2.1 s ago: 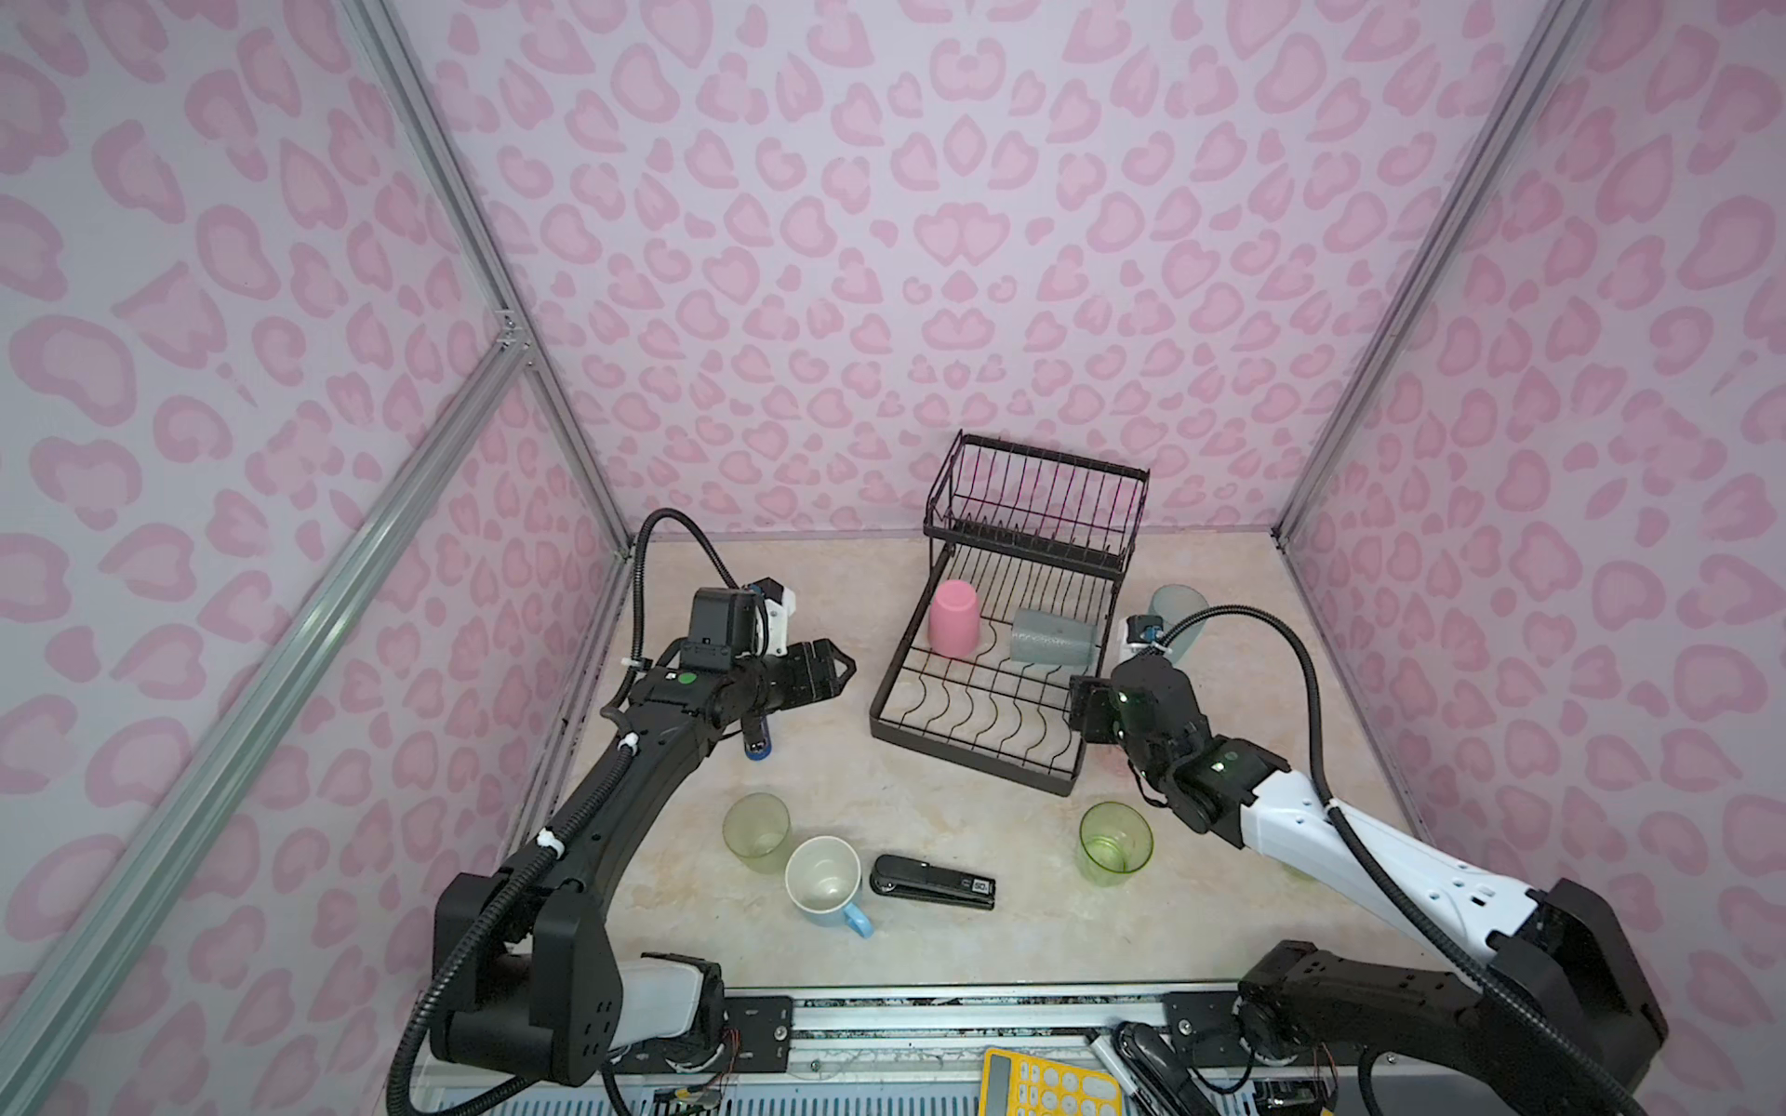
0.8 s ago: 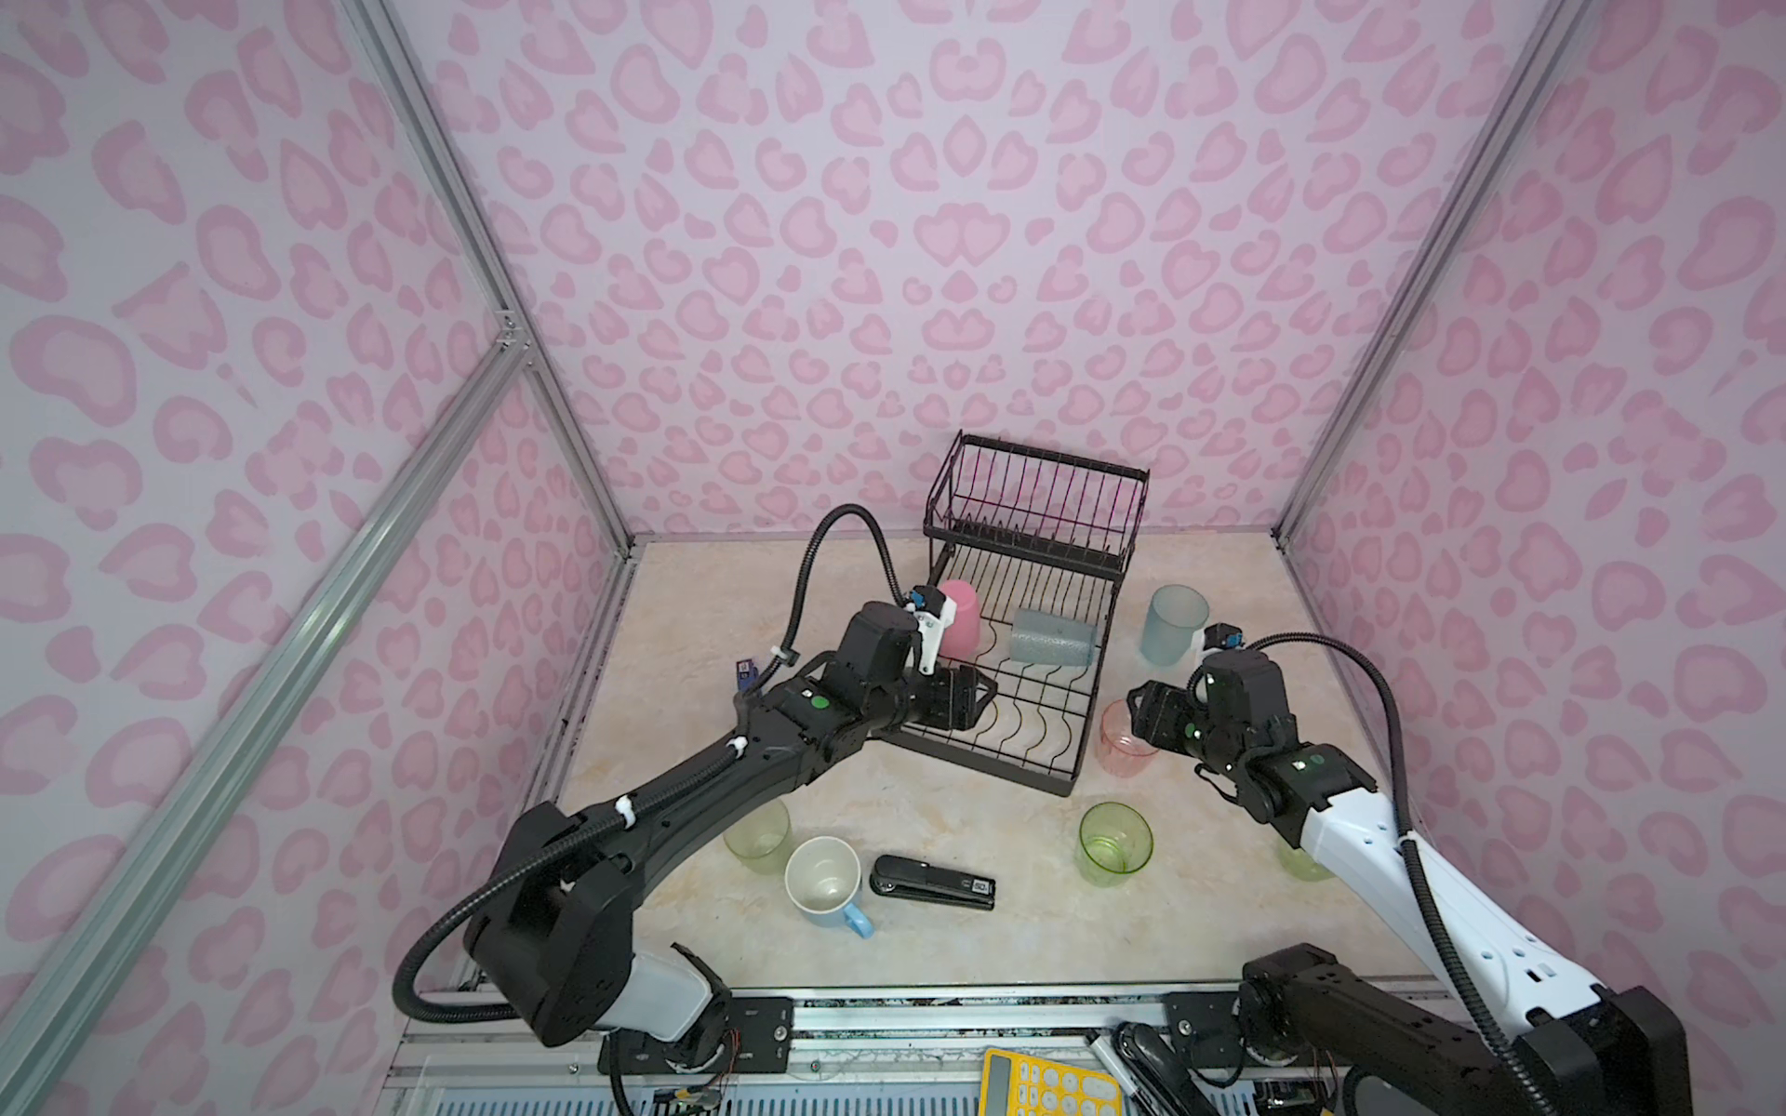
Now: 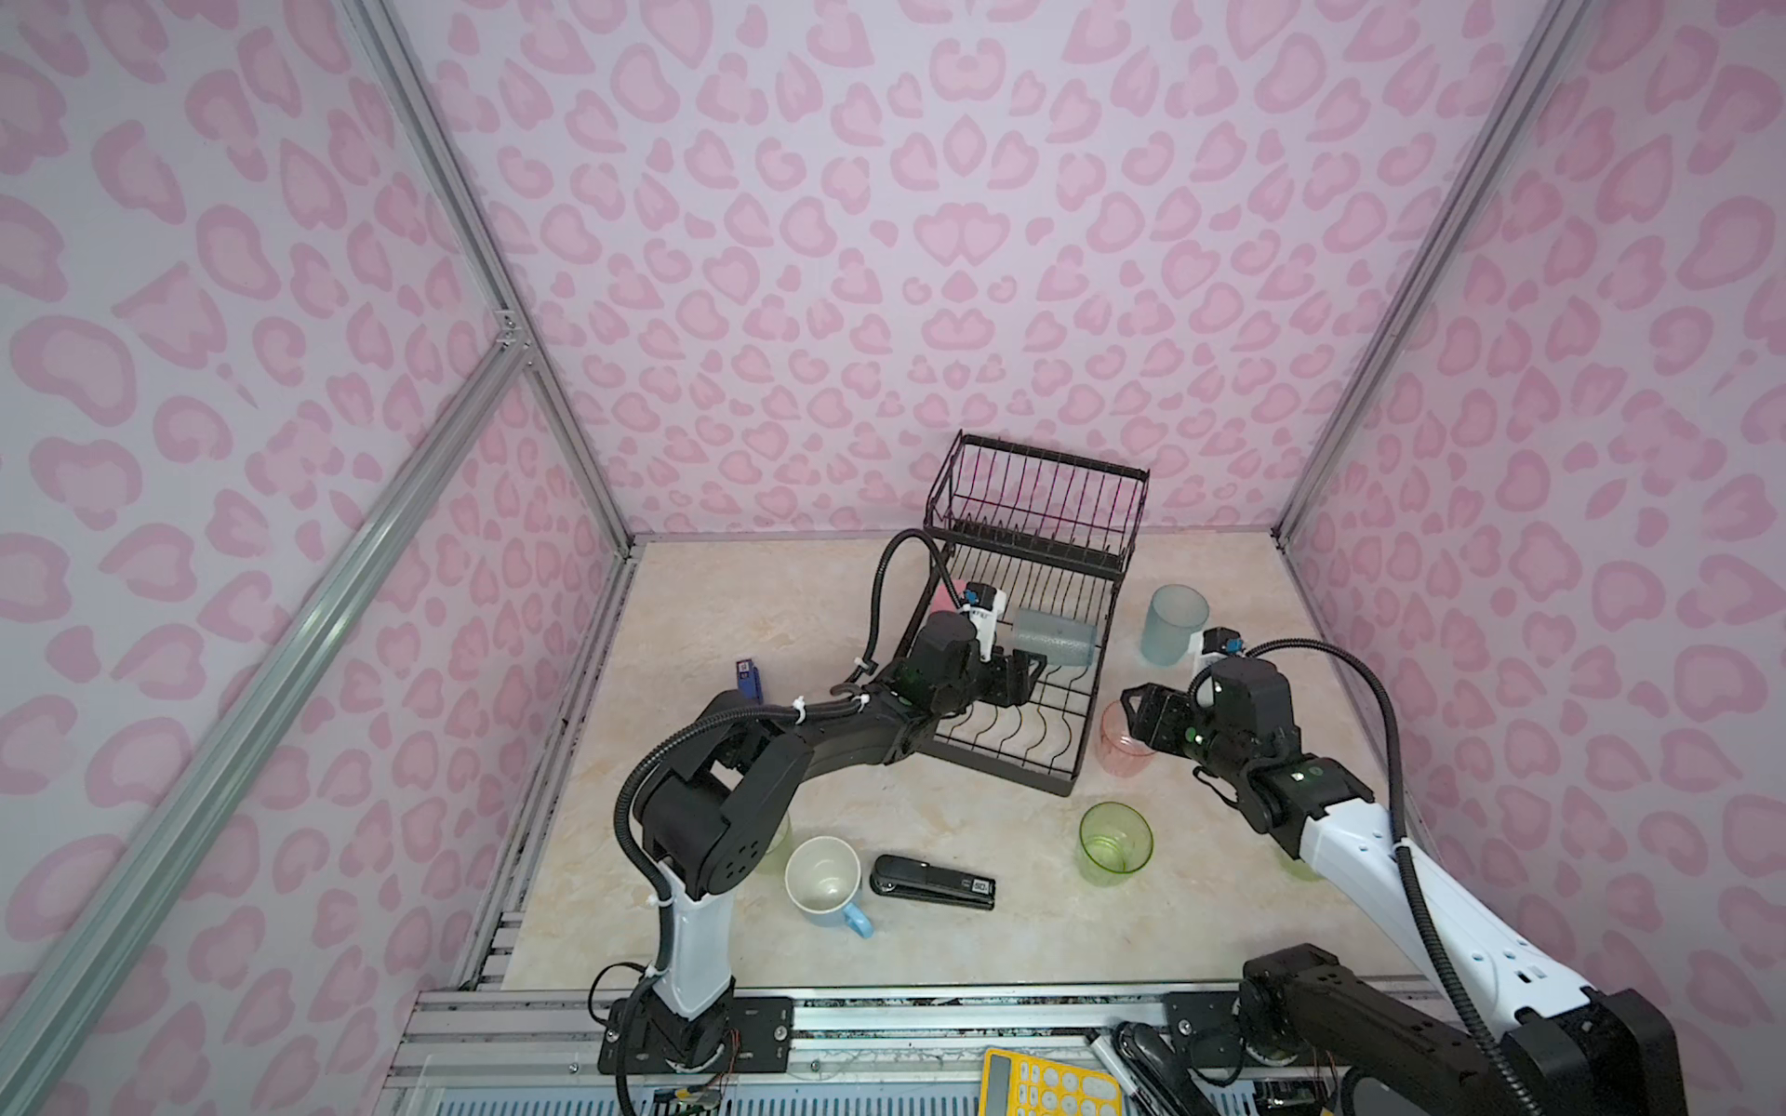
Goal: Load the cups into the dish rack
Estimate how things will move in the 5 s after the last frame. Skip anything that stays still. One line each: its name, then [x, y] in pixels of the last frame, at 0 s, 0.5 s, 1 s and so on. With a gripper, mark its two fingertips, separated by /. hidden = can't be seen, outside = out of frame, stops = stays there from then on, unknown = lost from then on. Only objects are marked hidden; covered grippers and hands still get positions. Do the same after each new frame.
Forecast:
robot's left gripper: [1004, 652]/[1045, 661] [1004, 645]/[1044, 652] [1007, 649]/[1046, 656] [1021, 646]/[1053, 653] [1032, 648]/[1056, 654] [1025, 661]/[1049, 668] [1018, 646]/[1050, 652] [1025, 647]/[1057, 652] [1040, 640]/[1062, 644] [1048, 646]/[1064, 650] [1050, 653]/[1058, 655]

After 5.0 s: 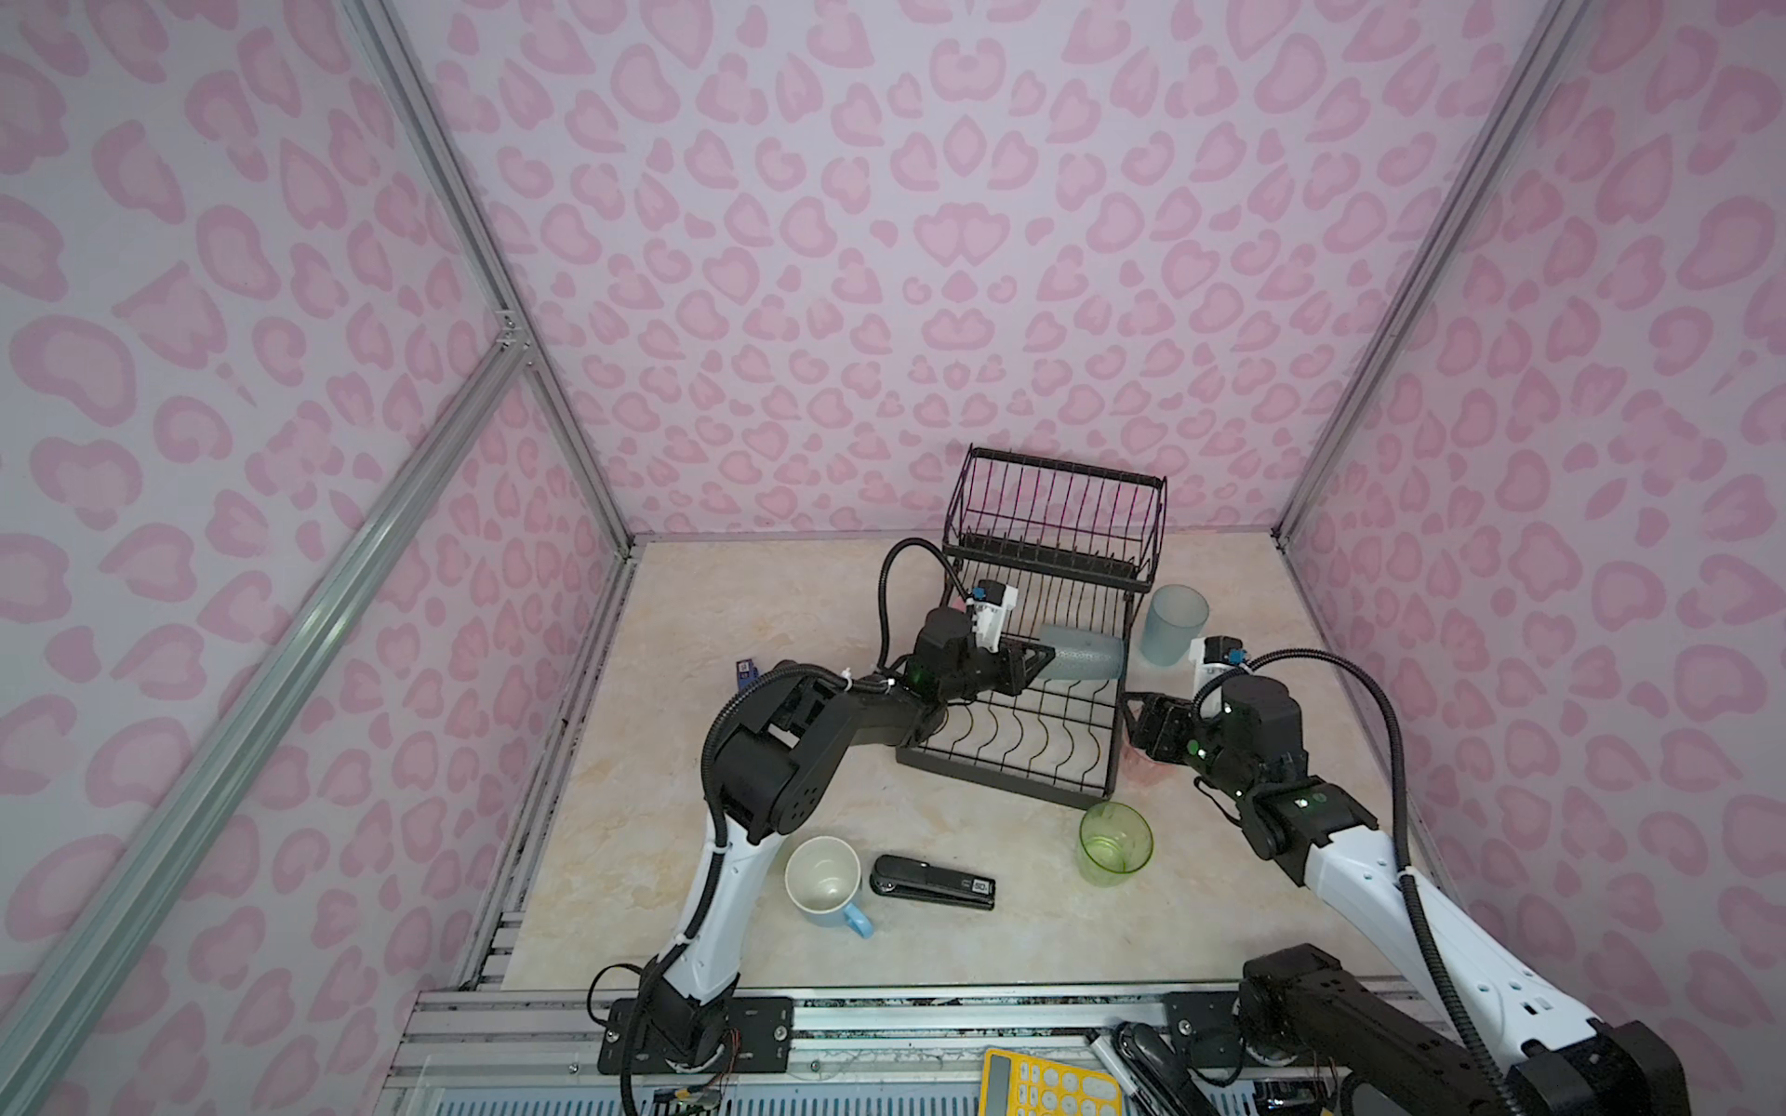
robot's left gripper: [1049, 653]/[1058, 655] [1050, 649]/[1054, 650] [1046, 650]/[1049, 650] [1042, 648]/[1047, 649] [1033, 649]/[1039, 651] [1020, 659]/[1032, 663] [1014, 665]/[1026, 669] [1008, 668]/[1021, 672] [1001, 673]/[1017, 678] [983, 667]/[1010, 674] [968, 670]/[995, 676]
robot's right gripper: [1122, 697]/[1166, 706] [1121, 697]/[1166, 705] [1119, 695]/[1166, 704] [1093, 686]/[1142, 690] [1065, 664]/[1113, 665] [1051, 639]/[1098, 639] [1051, 628]/[1098, 631] [1037, 665]/[1084, 666] [1045, 669]/[1097, 667] [1044, 636]/[1096, 634] [1047, 620]/[1098, 624]

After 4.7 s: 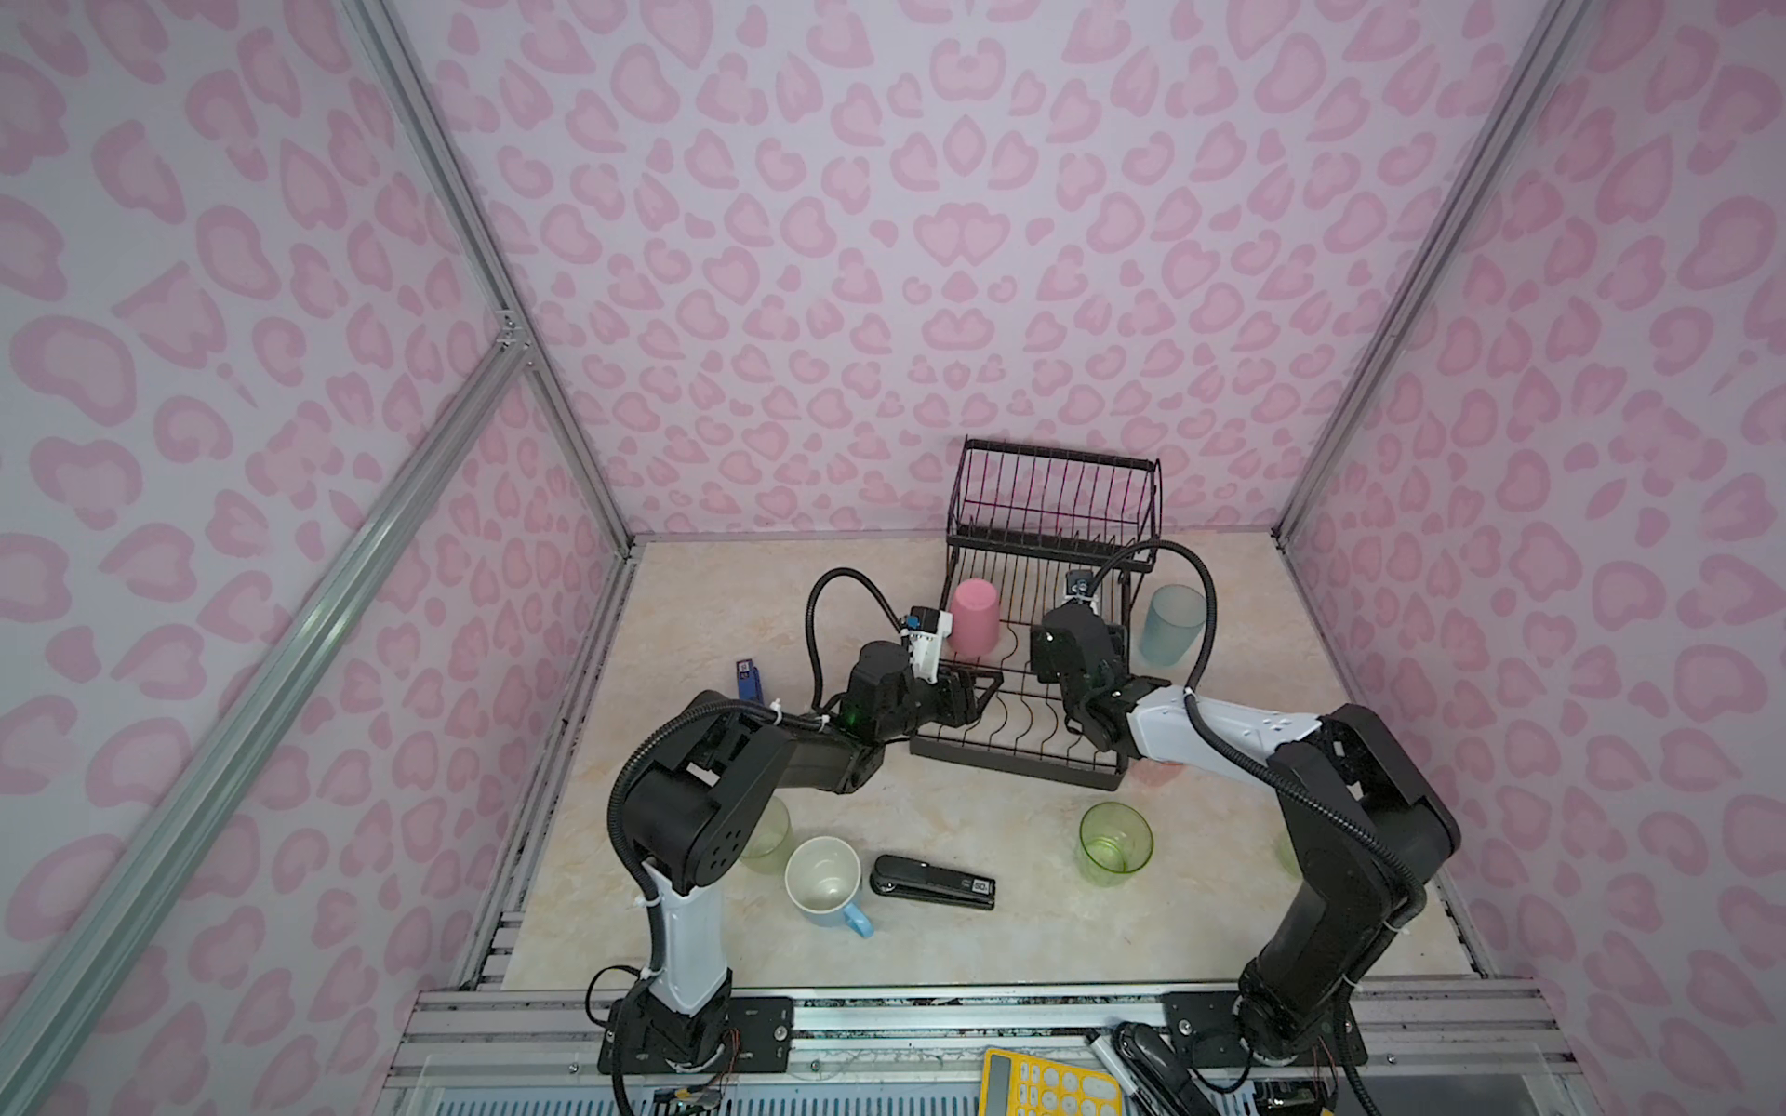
robot's left gripper: [975, 673]/[1002, 678] [964, 667]/[992, 673] [964, 664]/[991, 670] [966, 663]/[993, 668] [966, 664]/[992, 669] [980, 688]/[1008, 695] [1036, 710]/[1072, 706] [1070, 740]/[1097, 708] [1087, 714]/[1099, 679] [1091, 691]/[1099, 659] [1089, 676]/[1092, 663]
robot's right gripper: [1044, 628]/[1096, 628] [1045, 613]/[1096, 618] [1039, 625]/[1089, 629] [1046, 646]/[1100, 647] [1058, 636]/[1113, 637] [1076, 664]/[1131, 673] [1120, 672]/[1174, 691] [1173, 679]/[1221, 711] stops

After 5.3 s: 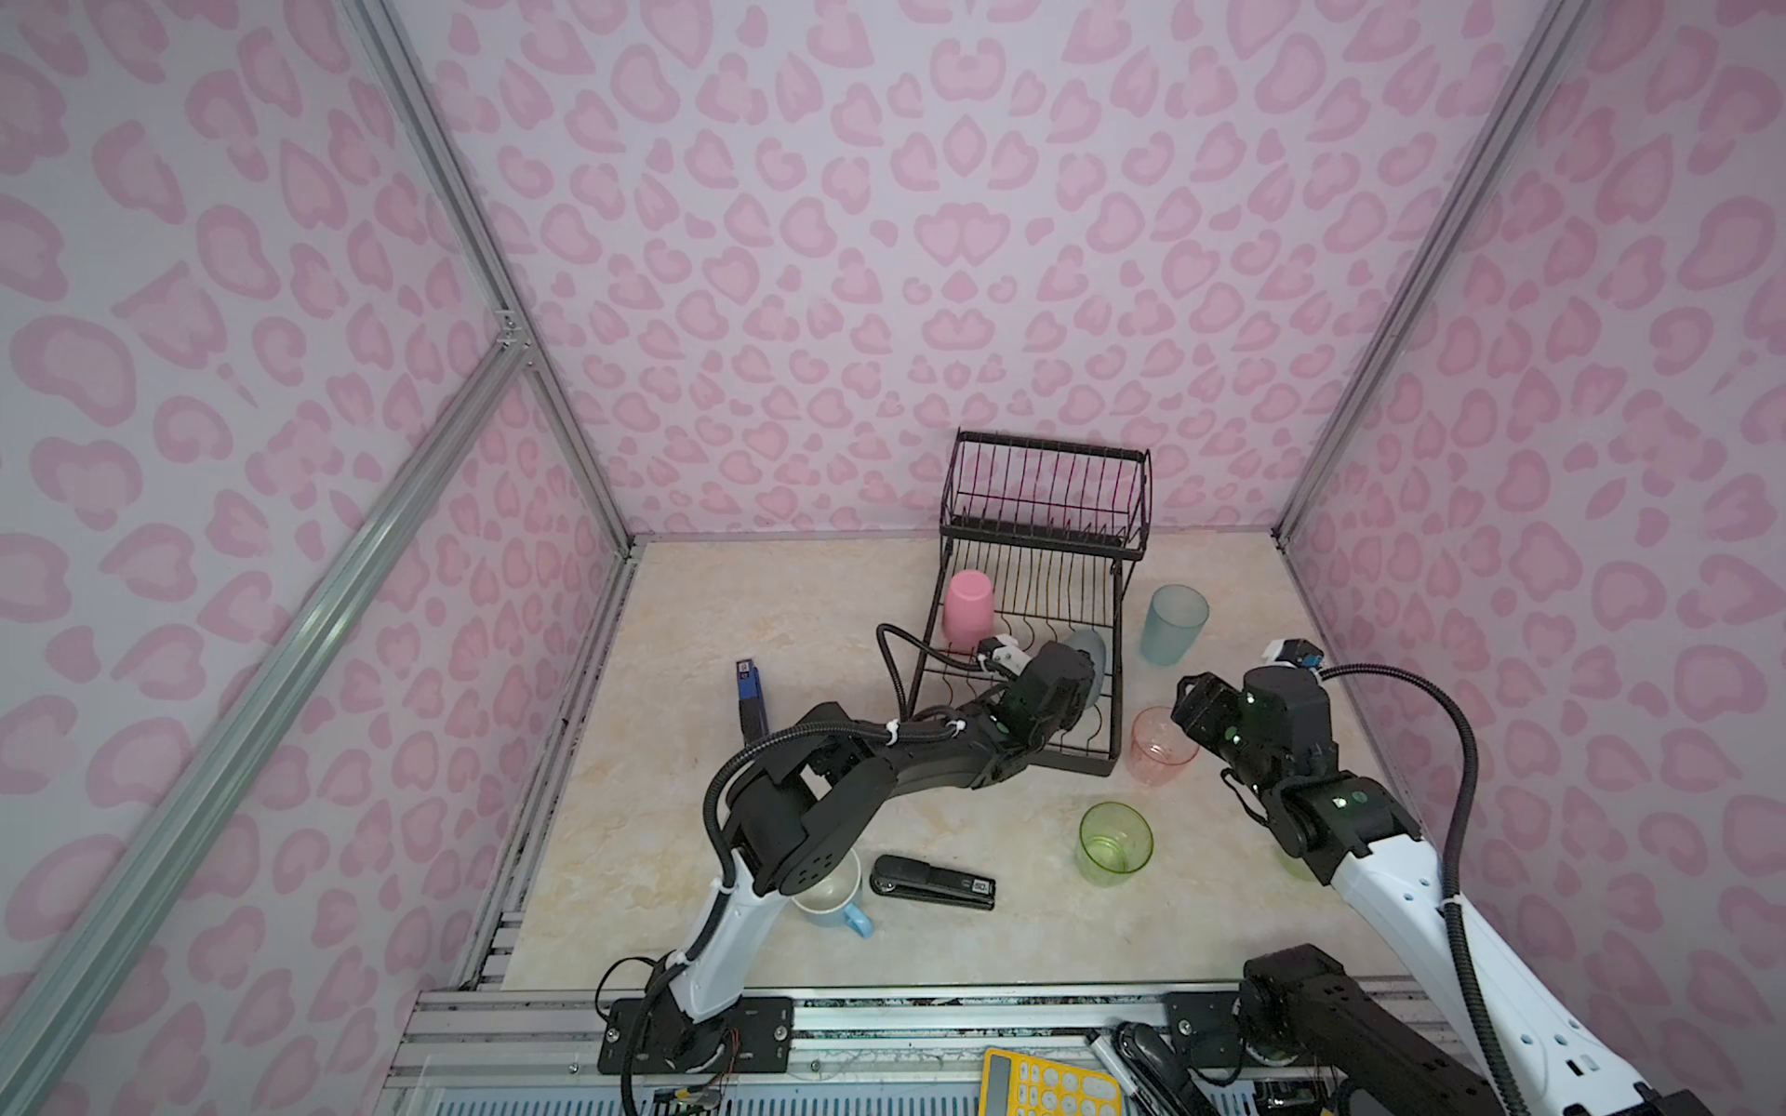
frosted gray cup: [1080, 670] [1070, 668] [1067, 665] [1074, 661] [1074, 658] [1073, 656] [1067, 653] [1046, 657] [1014, 660] [982, 652] [960, 650]
robot's left gripper: [1088, 659]/[1089, 656] [1068, 665]/[1070, 663] [1067, 659]/[1067, 657] [1067, 661]/[1068, 660] [1069, 660]/[1069, 659] [1069, 657]/[1069, 656] [1055, 666]/[1059, 652] [1016, 668]/[1028, 649] [928, 686]/[966, 658] [829, 716]/[882, 683] [789, 722]/[848, 691]
robot's right gripper: [1184, 682]/[1228, 712] [1180, 679]/[1224, 710] [1134, 668]/[1173, 703] [1111, 619]/[1136, 663] [1088, 609]/[1105, 656] [1082, 604]/[1096, 646] [1087, 602]/[1101, 630] [1061, 607]/[1085, 624] [1012, 633]/[1050, 633] [965, 630]/[1006, 623] [938, 618]/[979, 612]

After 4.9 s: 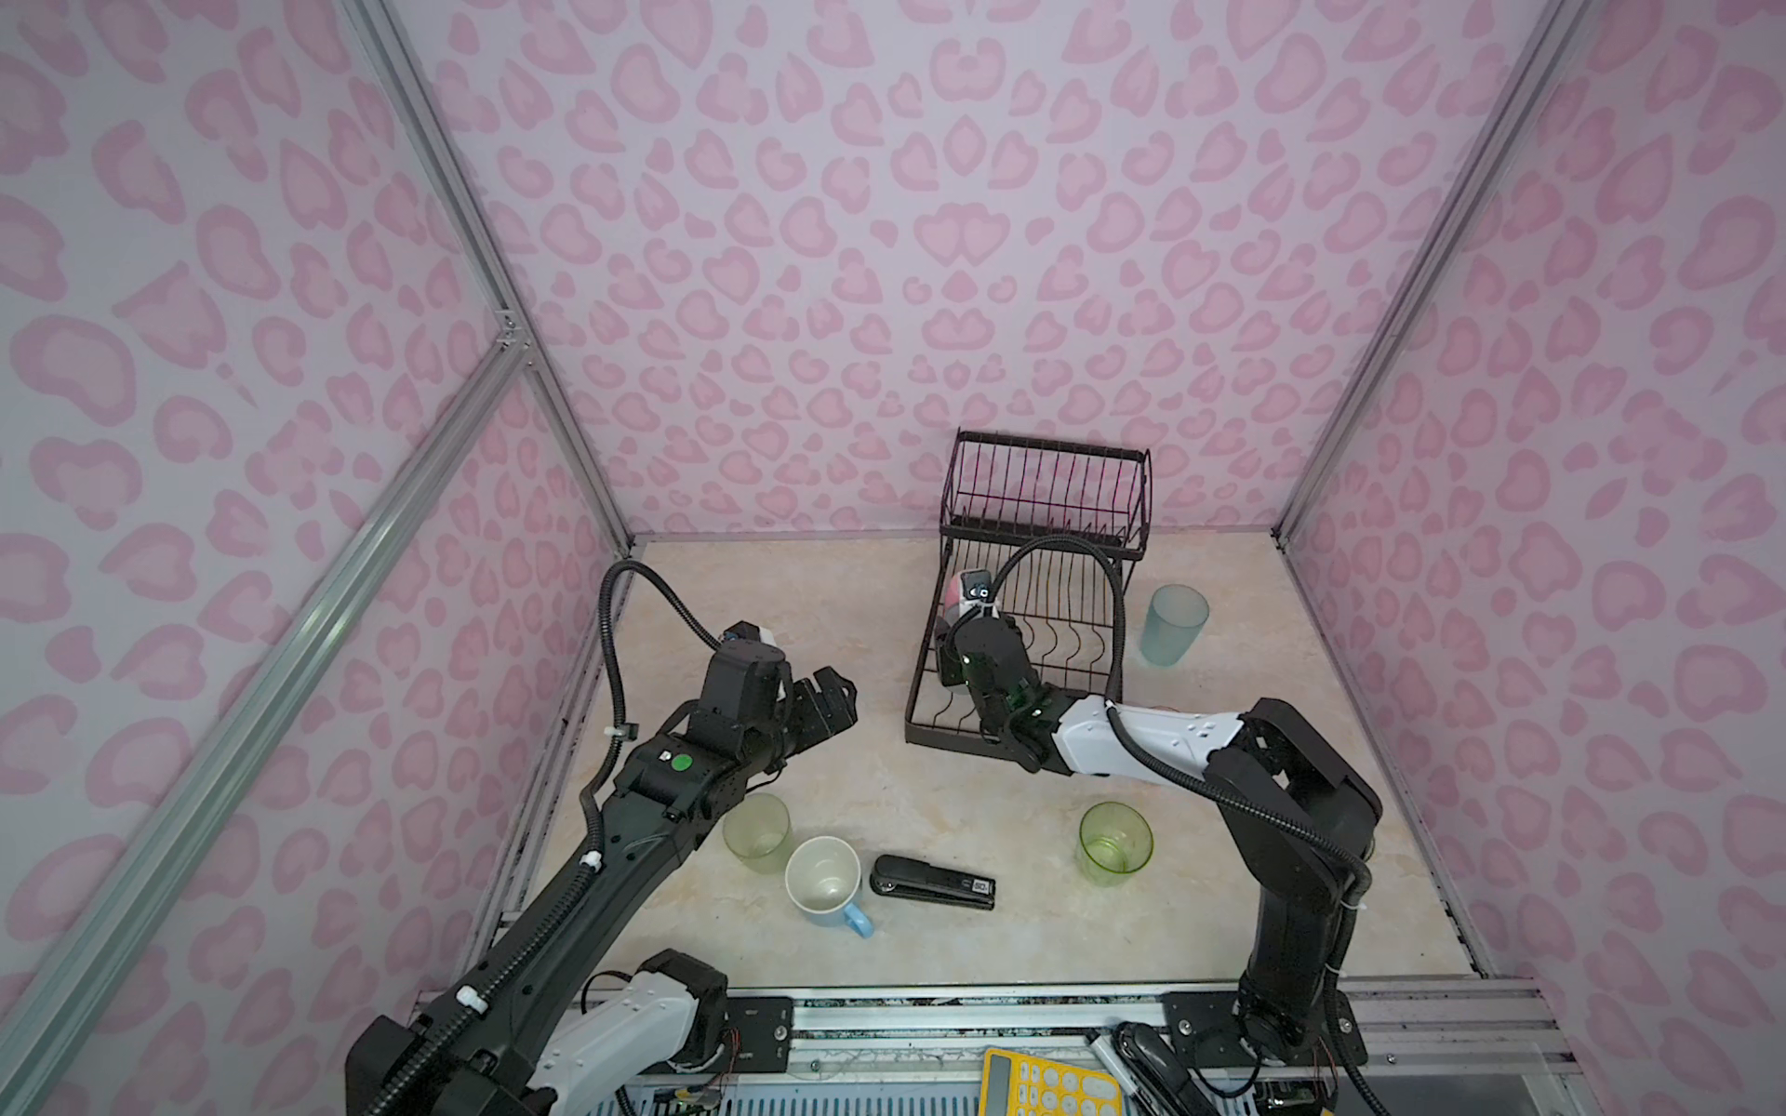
robot's left gripper: [793, 719]/[852, 688] [787, 733]/[846, 702] [787, 736]/[845, 704] [779, 735]/[839, 703] [755, 764]/[813, 732] [754, 776]/[810, 743] [785, 772]/[843, 747] [807, 770]/[866, 750] [812, 767]/[871, 747] [813, 767]/[871, 747] [836, 757]/[893, 738]
robot's right gripper: [941, 619]/[981, 612] [935, 623]/[974, 618] [933, 623]/[975, 617] [933, 617]/[998, 610] [974, 636]/[1033, 631] [1037, 684]/[1092, 682] [1116, 726]/[1161, 733] [1129, 731]/[1156, 735] [1132, 741]/[1147, 743] [1133, 741]/[1136, 741] [1155, 720]/[1158, 720]

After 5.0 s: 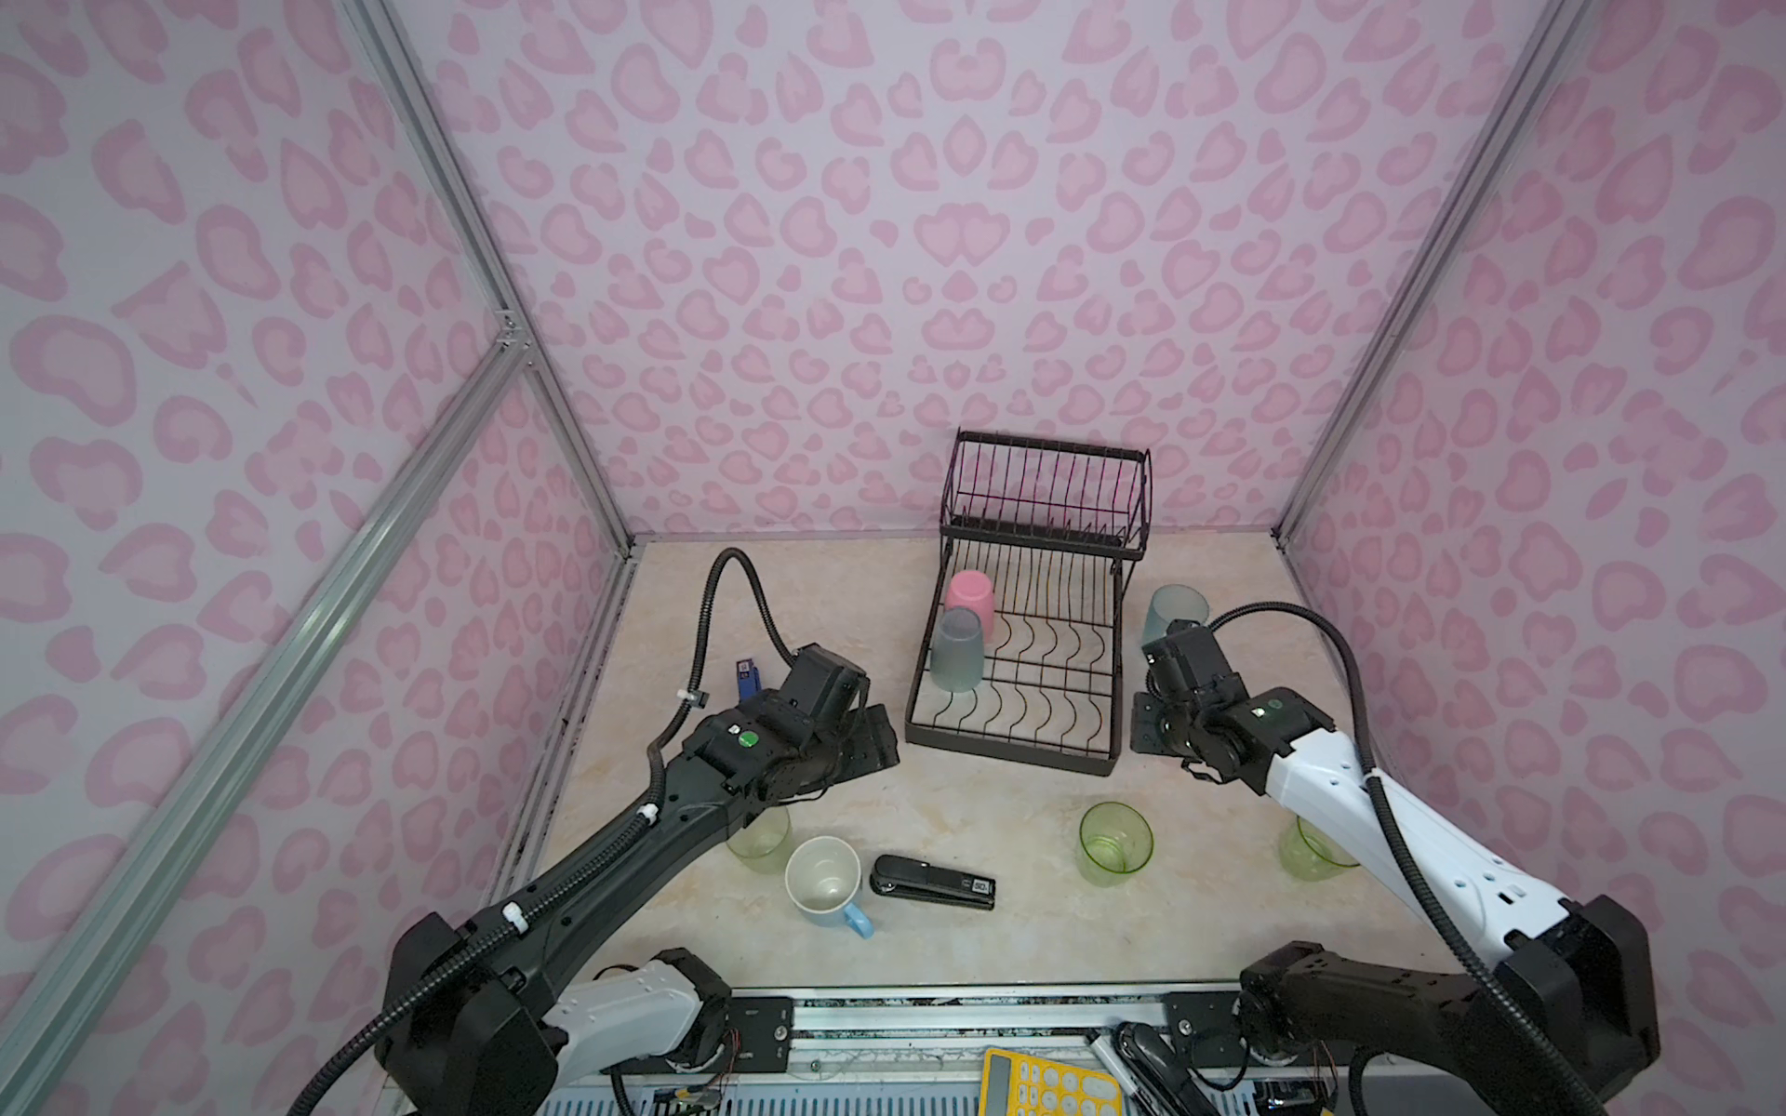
translucent pink cup: [1166, 731] [1147, 686] [1063, 642] [1046, 618] [1041, 612] [1036, 608] [1028, 608] [1021, 602] [1016, 604] [1056, 629] [1074, 653]
robot's left gripper: [836, 757]/[893, 738] [882, 729]/[938, 699] [922, 687]/[954, 640] [966, 657]/[970, 599] [1015, 630]/[1011, 574] [1034, 617]/[1038, 571] [1030, 612]/[1041, 572] [1014, 603]/[1032, 568] [1003, 608]/[1051, 597] [1035, 626]/[1096, 634] [1031, 627]/[1086, 636]
robot's right gripper: [1155, 720]/[1158, 720] [1140, 674]/[1142, 674] [1067, 635]/[1068, 635] [1061, 607]/[1062, 608] [1061, 596]/[1061, 597] [1059, 589]/[1059, 590] [1054, 591]/[1055, 595] [1057, 591]/[1059, 605] [1152, 622]/[1166, 636] [1189, 650]/[1207, 666] [1183, 659]/[1199, 674]

